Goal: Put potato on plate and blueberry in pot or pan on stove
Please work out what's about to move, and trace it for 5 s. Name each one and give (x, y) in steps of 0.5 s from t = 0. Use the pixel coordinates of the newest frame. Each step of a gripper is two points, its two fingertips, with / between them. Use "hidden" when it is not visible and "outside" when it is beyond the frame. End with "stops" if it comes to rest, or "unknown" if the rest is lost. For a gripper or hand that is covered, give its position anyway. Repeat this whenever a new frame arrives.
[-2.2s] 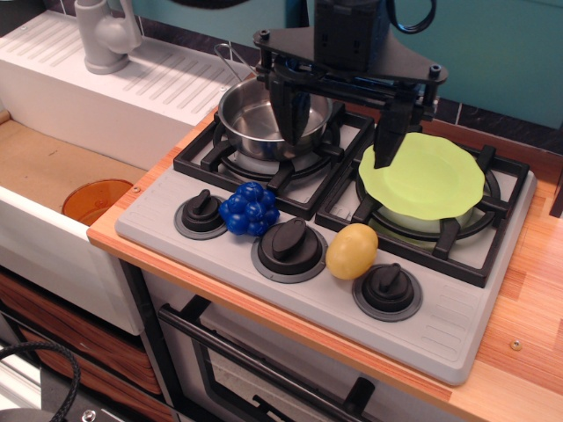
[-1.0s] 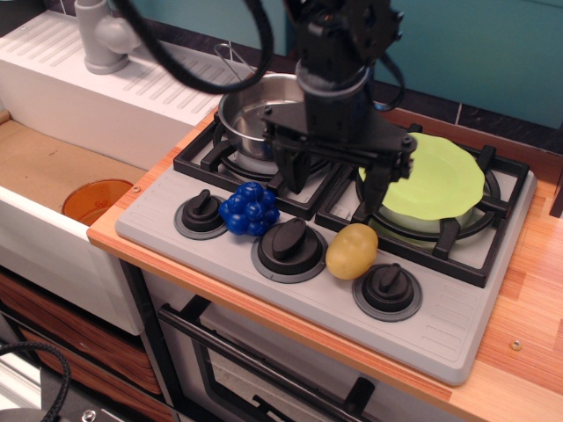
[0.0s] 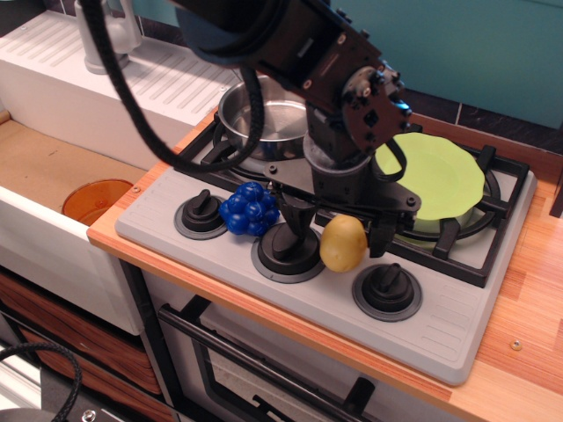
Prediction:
yellow toy potato: (343, 244) (348, 247) (352, 252) (350, 239) (375, 188) (412, 174) (435, 172) (437, 178) (439, 184) stops
black robot gripper: (299, 236)/(376, 257) (318, 247)/(386, 266) (322, 252)/(381, 269) (316, 240)/(381, 256) (339, 187)/(407, 205) (379, 175)/(442, 189) (404, 169)/(471, 182) (372, 144)/(444, 158) (340, 118)/(418, 134) (284, 129)/(359, 144) (212, 164)/(280, 178)

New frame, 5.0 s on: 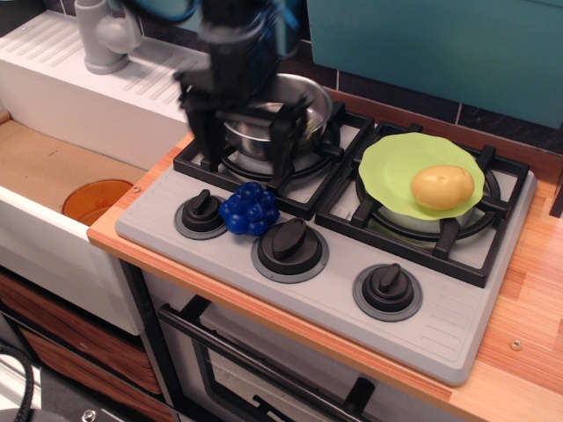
black robot gripper: (212, 164)/(280, 178) (214, 179)/(279, 193) (224, 198)/(281, 210) (226, 205)/(276, 215) (240, 193)/(289, 205) (246, 150)/(306, 164) (242, 134)/(312, 150) (235, 147)/(307, 165) (235, 152)/(306, 172) (234, 162)/(302, 183) (227, 178)/(292, 200)

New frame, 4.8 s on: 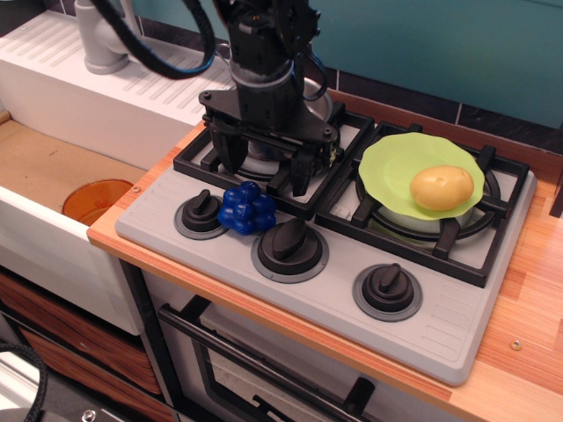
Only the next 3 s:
blue toy blueberry cluster: (247, 209) (247, 209) (245, 208) (244, 208) (242, 207) (249, 153) (248, 78)
black robot gripper: (232, 173)/(298, 195) (220, 184)/(284, 207) (216, 196)/(277, 219) (217, 200)/(276, 220) (216, 201)/(274, 221) (224, 151)/(283, 170) (223, 77)/(281, 97)

